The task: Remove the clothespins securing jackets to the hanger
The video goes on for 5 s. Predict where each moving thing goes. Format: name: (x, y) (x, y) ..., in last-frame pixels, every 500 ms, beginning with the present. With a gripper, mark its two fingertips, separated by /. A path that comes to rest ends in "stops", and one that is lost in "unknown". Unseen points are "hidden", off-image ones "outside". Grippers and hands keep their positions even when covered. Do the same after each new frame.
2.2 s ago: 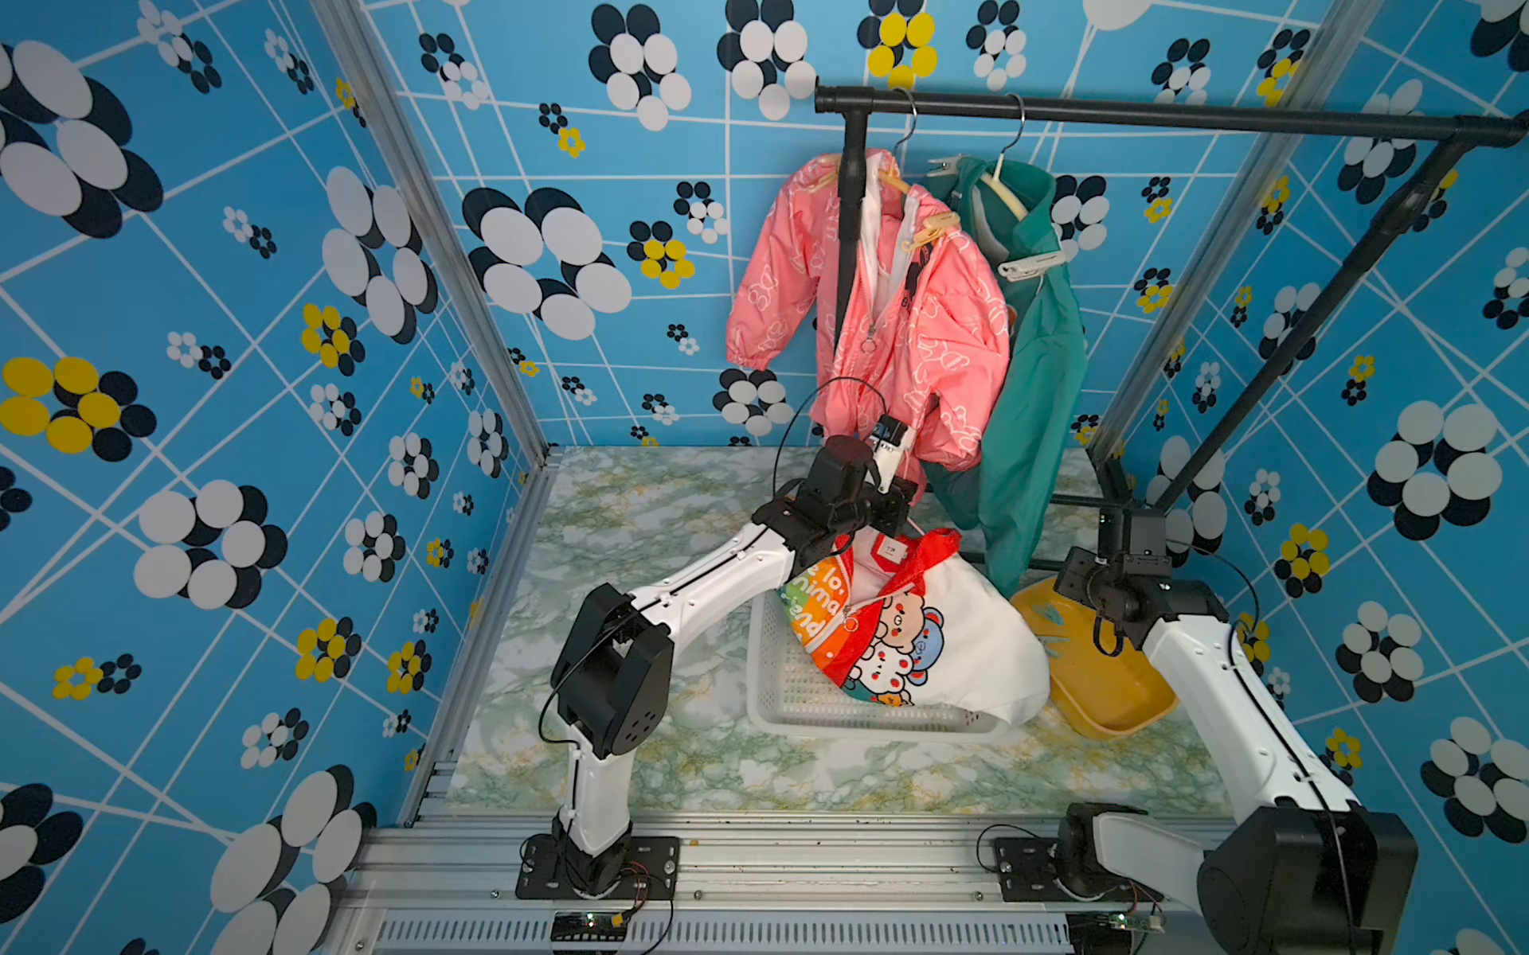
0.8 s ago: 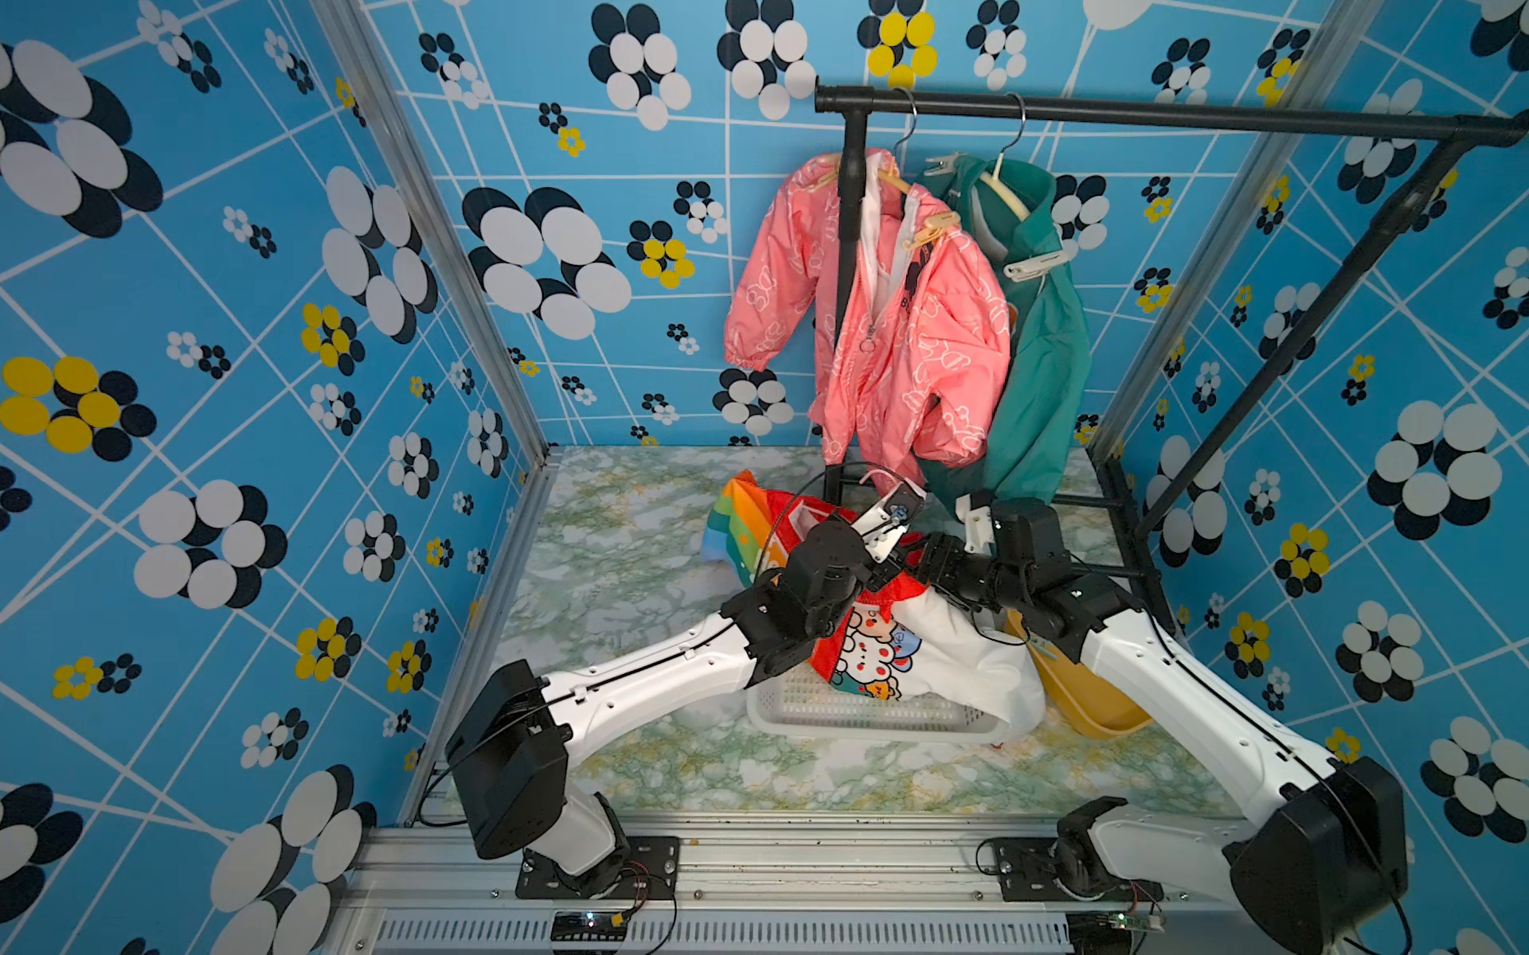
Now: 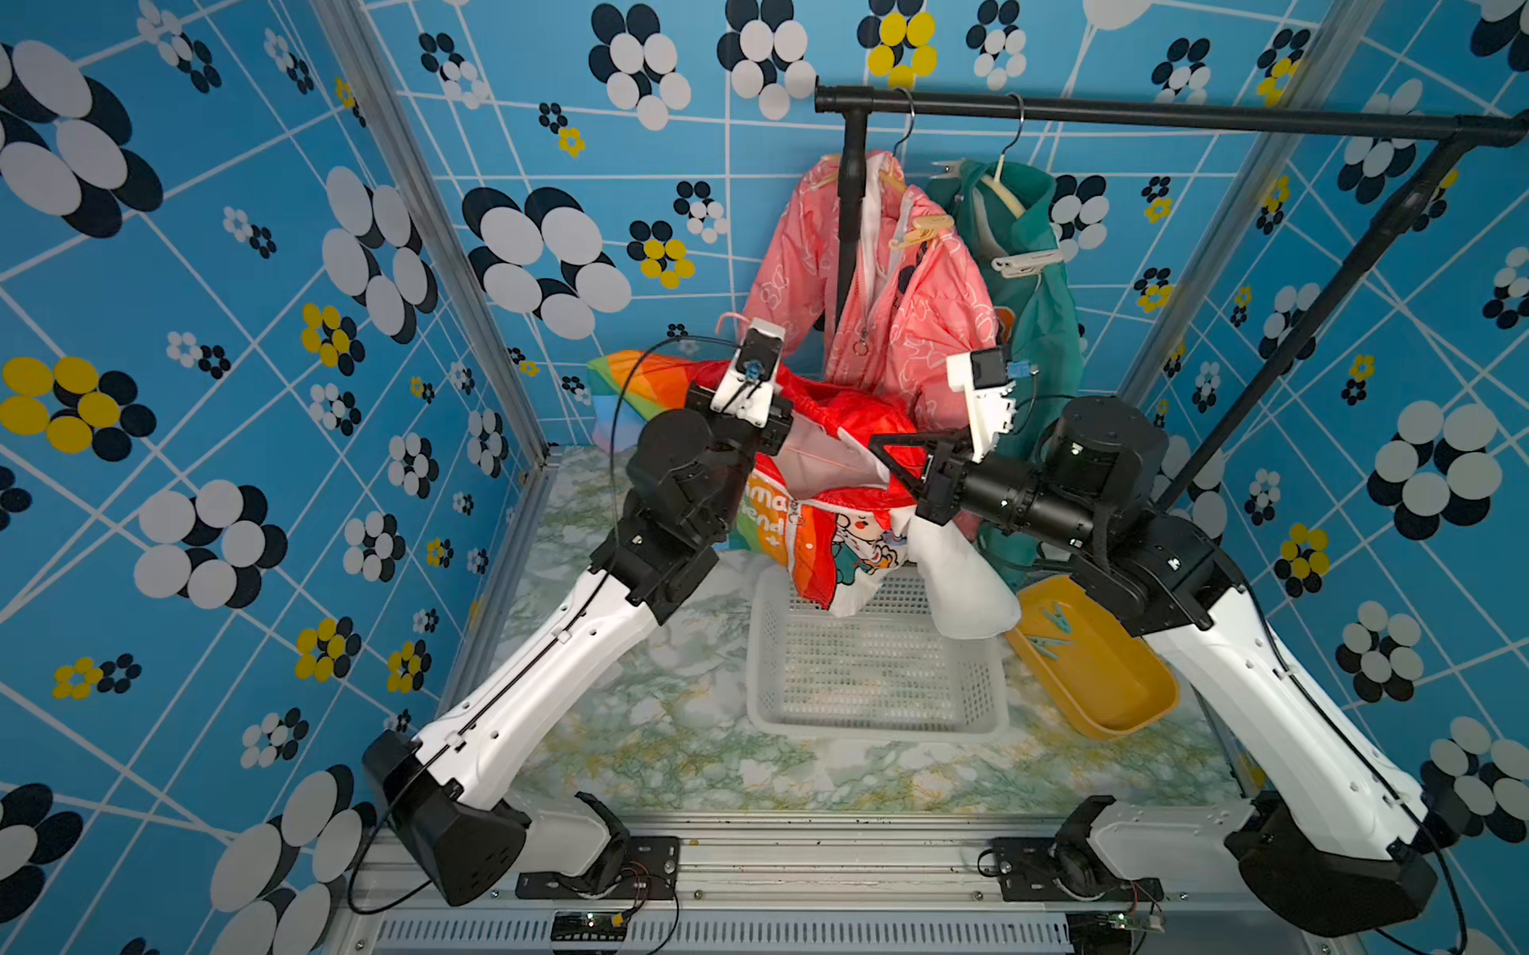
rainbow cartoon jacket: (812, 487) (835, 536) (862, 589) (877, 613) (882, 611) (872, 612) (869, 619) (880, 638) stops
pink wire hanger: (788, 418) (844, 467) (916, 548) (959, 595) (965, 585) (919, 550) (905, 546) (953, 591) (951, 589) (839, 551) (757, 538)
robot's left gripper: (757, 344)/(760, 345) (786, 386)/(789, 388) (958, 517)/(960, 520) (993, 551)/(995, 555) (1008, 541)/(1010, 544) (928, 490)/(930, 493) (867, 469)/(870, 471) (936, 510)/(938, 513) (956, 496)/(958, 498) (780, 461)/(783, 462) (740, 486)/(743, 487)
robot's right gripper: (867, 442)/(868, 442) (870, 507)/(872, 506) (968, 571)/(970, 571) (1001, 581)/(1003, 581) (1035, 611)/(1037, 612) (994, 594)/(995, 594) (965, 589)/(967, 590) (985, 599)/(988, 600) (982, 615)/(1000, 620) (876, 578)/(921, 562) (820, 539)/(874, 524)

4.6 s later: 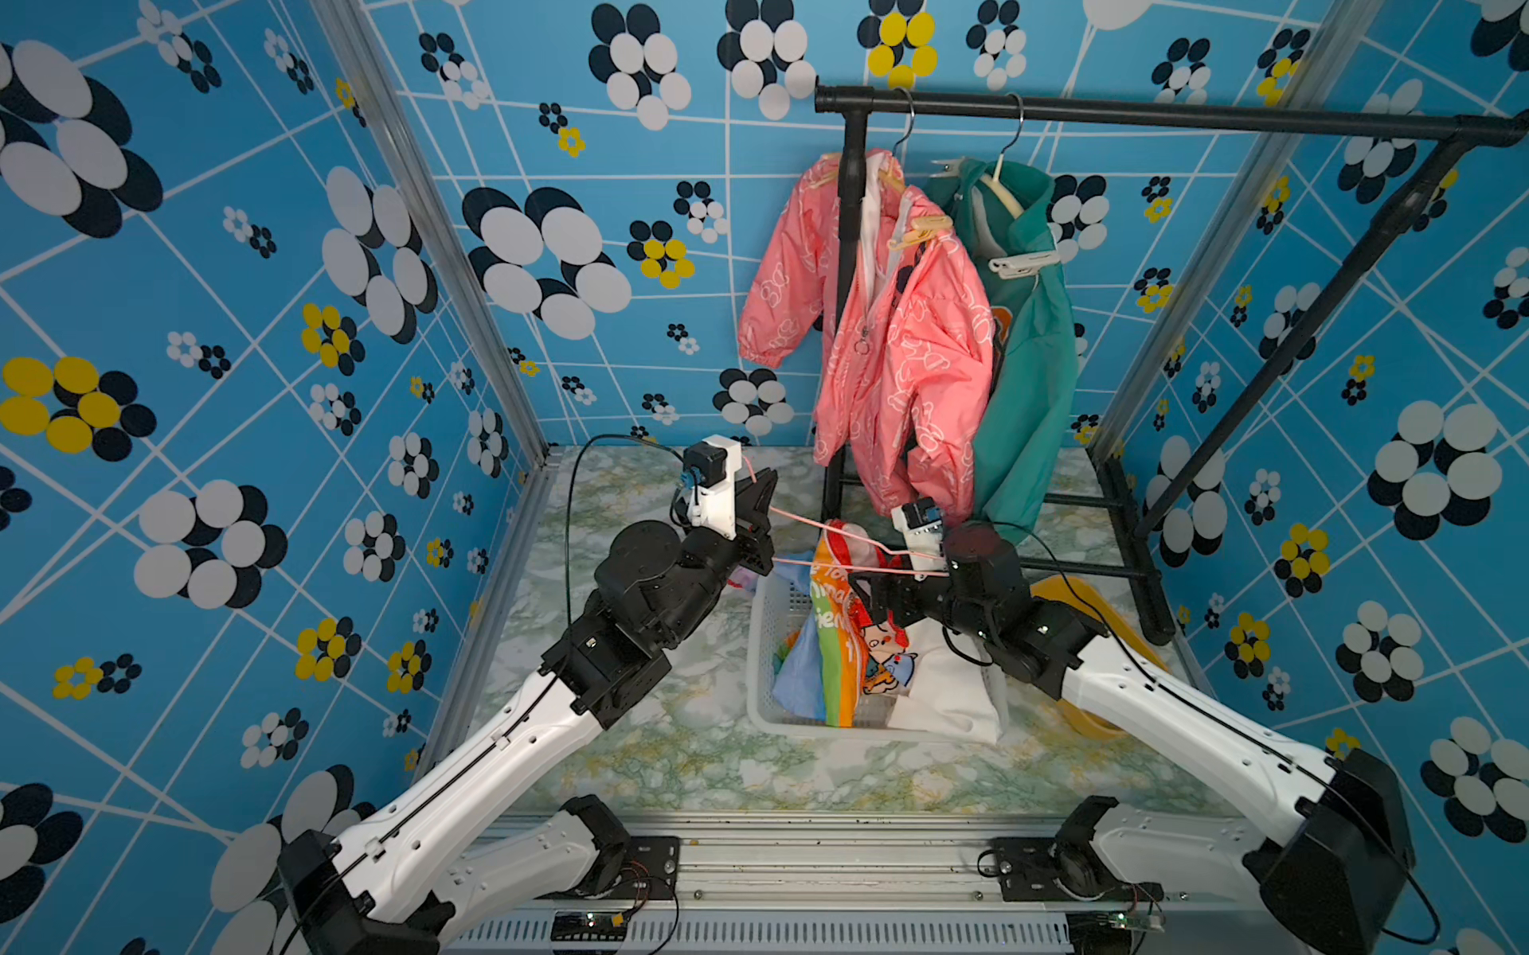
rainbow cartoon jacket: (877, 647) (875, 644) (879, 641) (907, 620) (925, 639) (908, 650) (872, 632) stops
pink wire hanger: (800, 540) (745, 537) (745, 538) (741, 542) (742, 535) (724, 528) (651, 534) (672, 530) (683, 533) (707, 541) (747, 545)
robot's left gripper: (771, 474)/(774, 475) (729, 495)/(732, 496) (706, 498)/(710, 499) (687, 492)/(691, 493) (698, 484)/(701, 484) (654, 483)/(657, 483) (567, 513)/(570, 512) (603, 504)/(607, 503) (607, 506)/(611, 505) (646, 497)/(650, 497) (725, 485)/(728, 486)
robot's right gripper: (849, 576)/(895, 559) (816, 536)/(870, 522) (847, 532)/(852, 530) (936, 535)/(940, 533) (974, 575)/(978, 572) (888, 548)/(892, 545) (837, 532)/(840, 530) (851, 601)/(855, 600) (832, 614)/(835, 613) (832, 590)/(885, 571) (866, 602)/(910, 562)

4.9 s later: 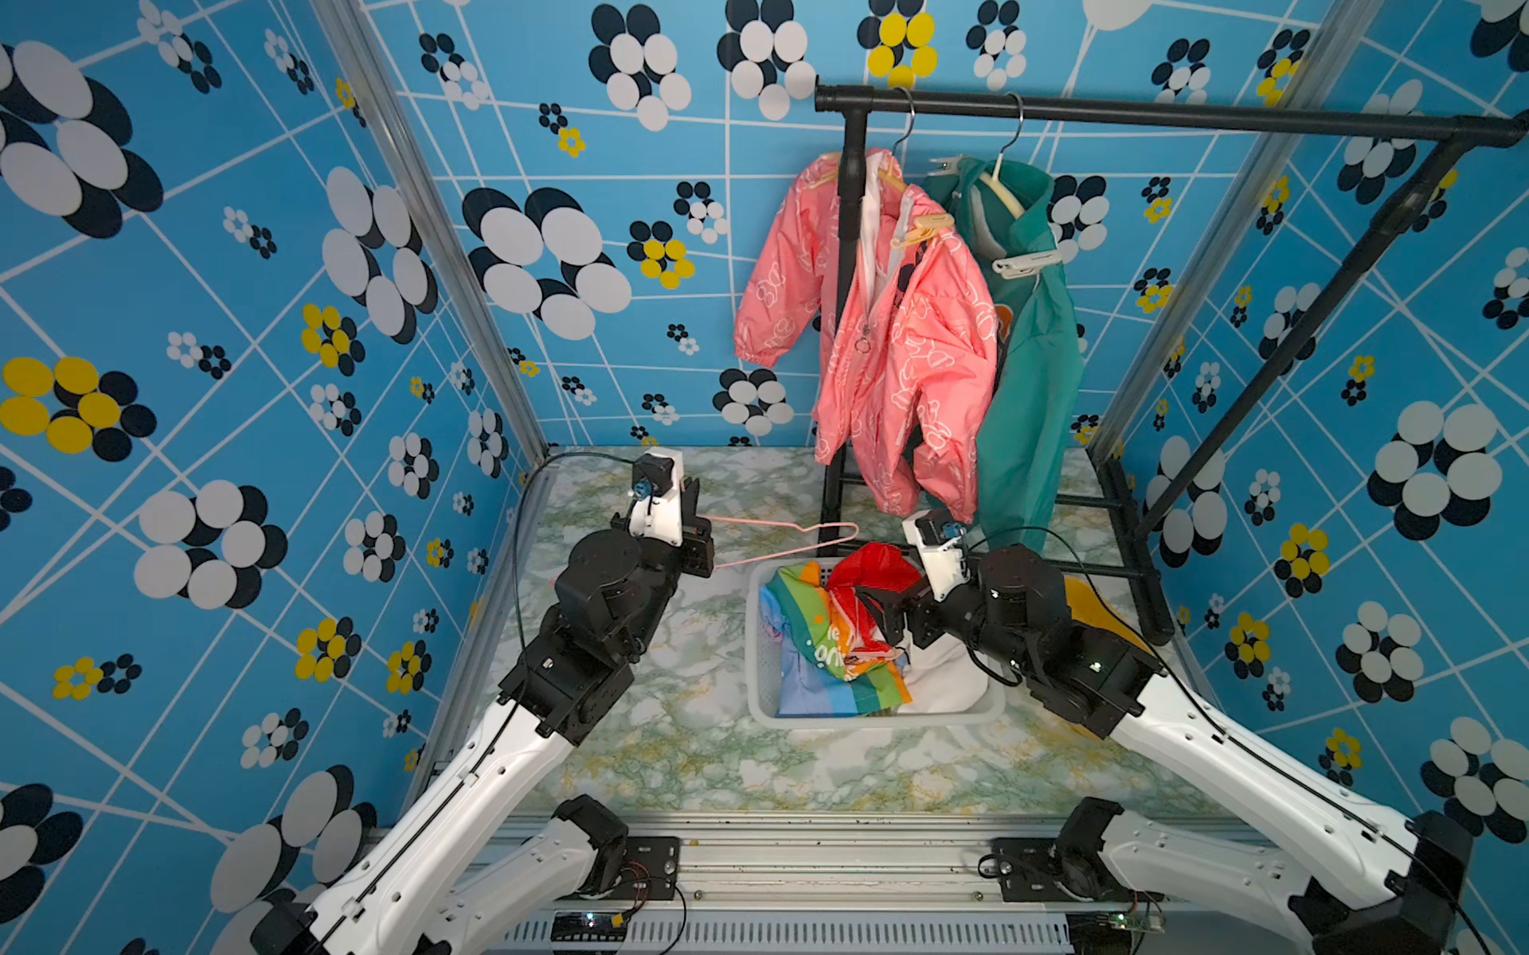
pink wire hanger: (738, 540) (770, 558) (777, 558) (806, 504) (891, 377) (1172, 245) (1221, 280) (1178, 326) (1202, 223) (1191, 247) (1279, 265)
robot's left gripper: (697, 481)/(701, 482) (765, 492)/(768, 494) (773, 486)/(775, 488) (721, 473)/(781, 516) (660, 492)/(731, 526) (677, 493)/(745, 523) (696, 488)/(760, 520) stops
robot's right gripper: (860, 591)/(910, 555) (863, 621)/(895, 581) (866, 615)/(867, 613) (889, 595)/(890, 593) (980, 540)/(982, 539) (1144, 492)/(1147, 491) (1179, 470)/(1182, 470) (1125, 501)/(1128, 501) (1169, 382)/(1172, 382) (1144, 386)/(1147, 386) (1250, 401)/(1252, 401)

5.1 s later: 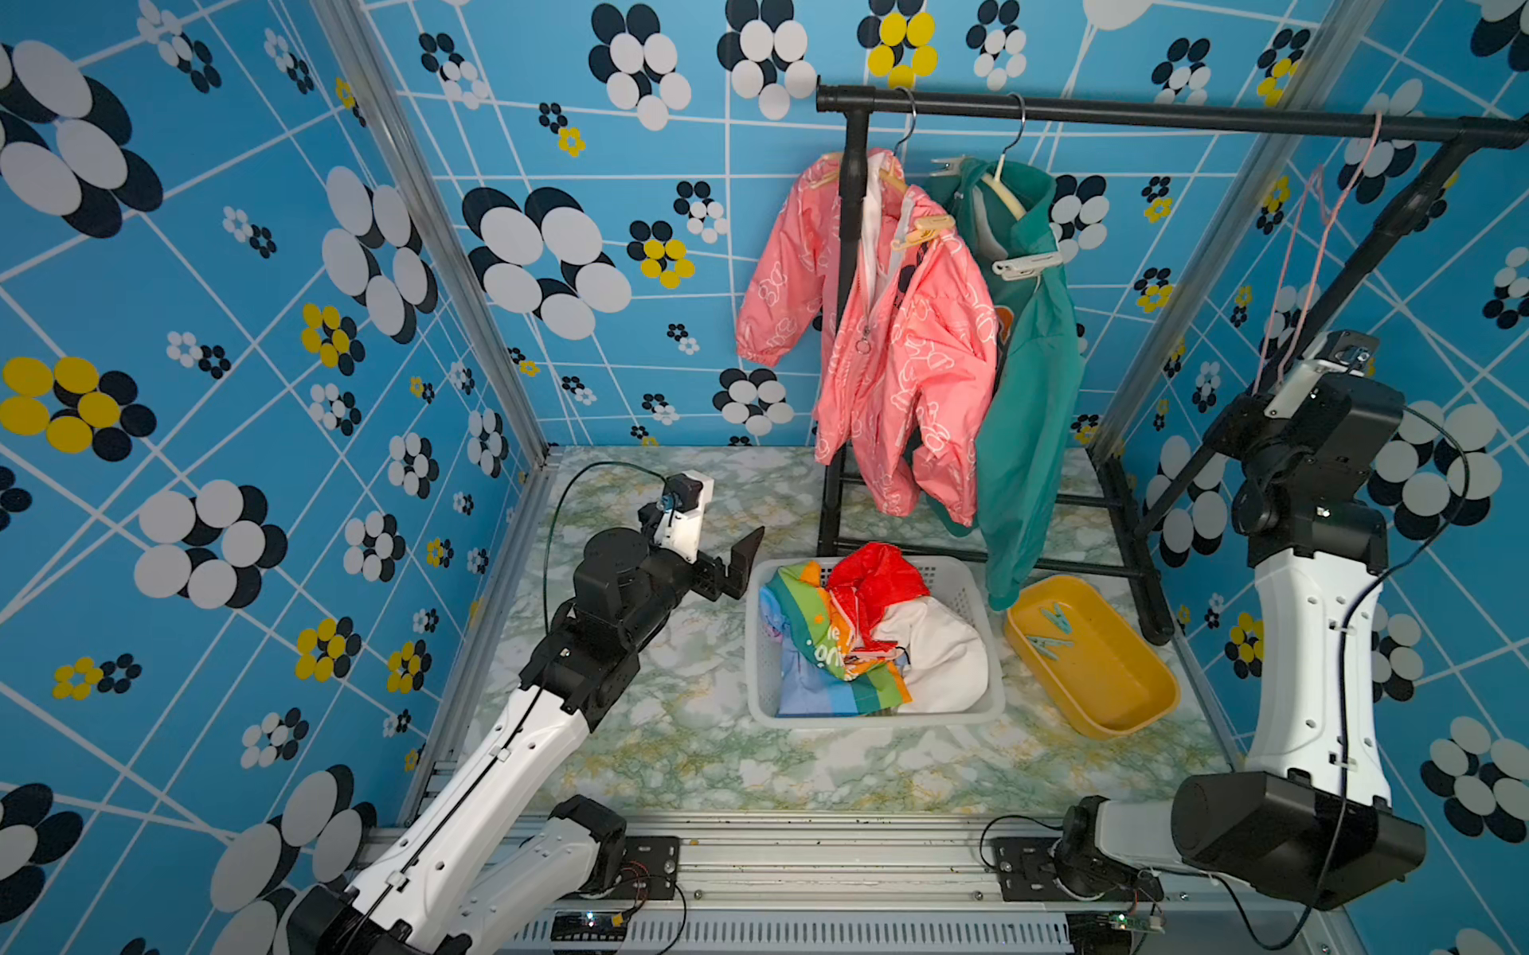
pink wire hanger: (1302, 267) (1266, 275) (1304, 277) stops
teal jacket: (1001, 363) (1001, 363) (1001, 363) (991, 363) (999, 361) (1006, 360) (1013, 358) (1051, 391) (1091, 458) (1027, 470) (937, 466)
cream hanger with metal hook: (999, 196) (999, 196) (999, 196) (999, 196) (1008, 195) (1018, 194) (1027, 193) (1070, 225) (1108, 280) (1071, 249) (1015, 196)
white clothespin: (1027, 265) (1027, 265) (1027, 265) (1018, 263) (1029, 266) (1040, 269) (1051, 272) (1097, 317) (1162, 393) (1178, 388) (1180, 363)
robot's left gripper: (700, 500)/(761, 530) (704, 502)/(765, 531) (711, 500)/(770, 529) (702, 501)/(764, 530) (701, 504)/(763, 532) (695, 506)/(757, 533) (693, 507)/(756, 534) (688, 508)/(751, 535) (697, 509)/(758, 537) (682, 510)/(746, 541) (667, 518)/(733, 552)
robot's right gripper: (1255, 402)/(1257, 403) (1235, 443)/(1288, 469) (1055, 403)/(1097, 396) (1043, 346)/(1092, 333) (1031, 319)/(1051, 314) (1031, 310)/(1040, 307) (1063, 318)/(1073, 316) (1118, 346)/(1130, 343) (1167, 457)/(1179, 454) (1283, 468)/(1296, 457) (1140, 389)/(1149, 378)

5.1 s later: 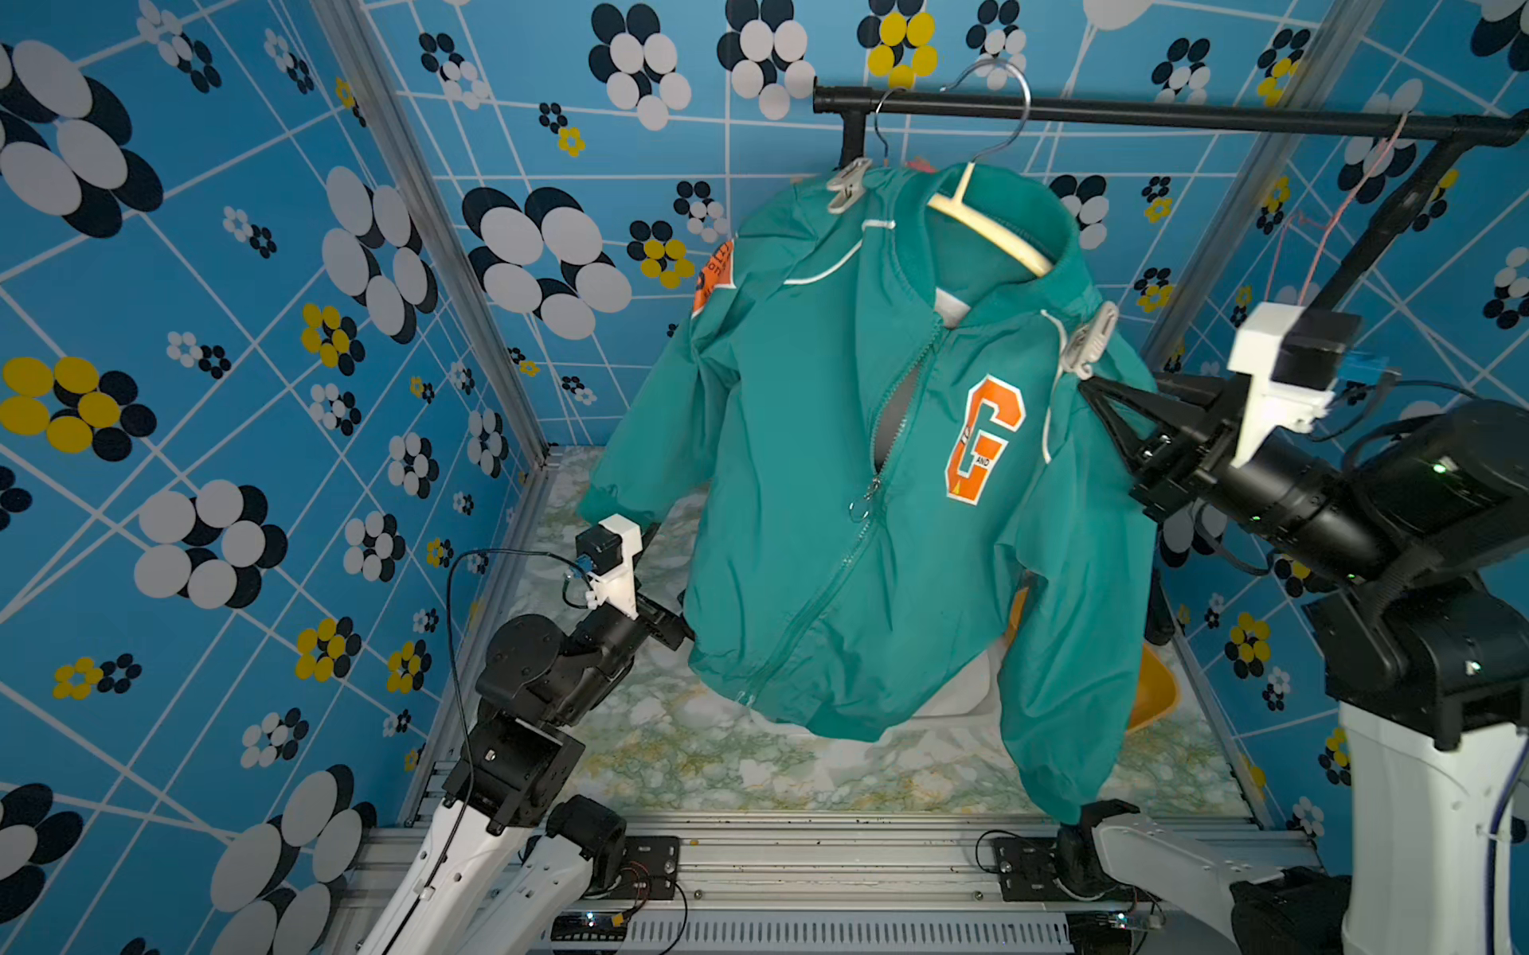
teal jacket: (894, 466) (913, 442) (908, 501) (887, 517) (876, 533) (869, 540) (860, 540) (842, 540) (825, 540) stops
cream hanger with metal hook: (951, 215) (901, 327) (894, 375) (835, 394) (808, 415) (805, 429) stops
white clothespin: (1089, 339) (1003, 401) (1003, 451) (935, 456) (902, 473) (895, 484) stops
robot's left gripper: (662, 521)/(728, 557) (683, 523)/(740, 577) (759, 474)/(777, 530) (814, 439)/(819, 460) (824, 434)/(840, 440) (820, 430)/(836, 429) stops
robot's right gripper: (1078, 379)/(1085, 371) (1019, 439)/(1025, 433) (1016, 482)/(1021, 475) (962, 472)/(967, 466) (919, 500)/(924, 493) (924, 510)/(929, 503) (919, 510)/(924, 503) (901, 533)/(927, 499) (847, 544)/(876, 503) (864, 507)/(896, 477) (866, 486)/(889, 466)

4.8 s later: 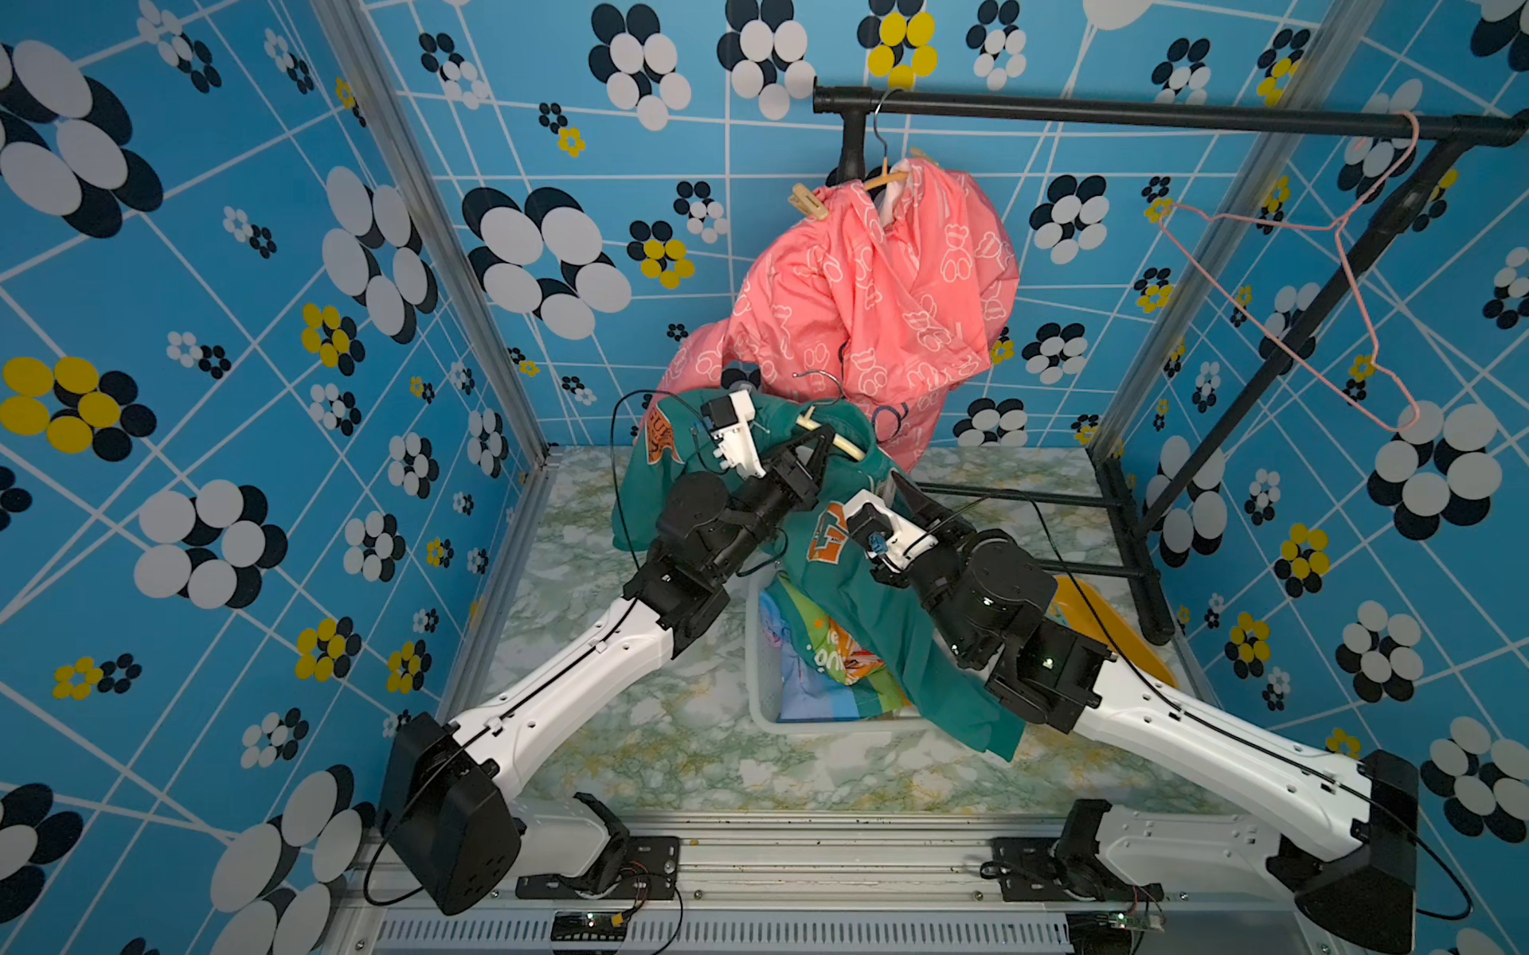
cream hanger with metal hook: (800, 430) (816, 435) (831, 440) (843, 444) (839, 442) stops
white clothespin: (884, 492) (904, 497) (925, 502) (939, 505) (931, 499) (922, 493) stops
robot's left gripper: (828, 430)/(831, 429) (825, 430)/(828, 429) (844, 439)/(847, 439) (867, 446)/(870, 446) (847, 434)/(851, 434) (855, 438)/(859, 438) stops
robot's right gripper: (869, 496)/(894, 474) (879, 473)/(884, 469) (916, 485)/(919, 483) (945, 495)/(948, 493) (920, 521)/(957, 488) (885, 540)/(931, 493) (890, 513)/(931, 484) (929, 495)/(930, 494) (931, 507)/(953, 493) (900, 515)/(928, 494) (918, 488)/(939, 478)

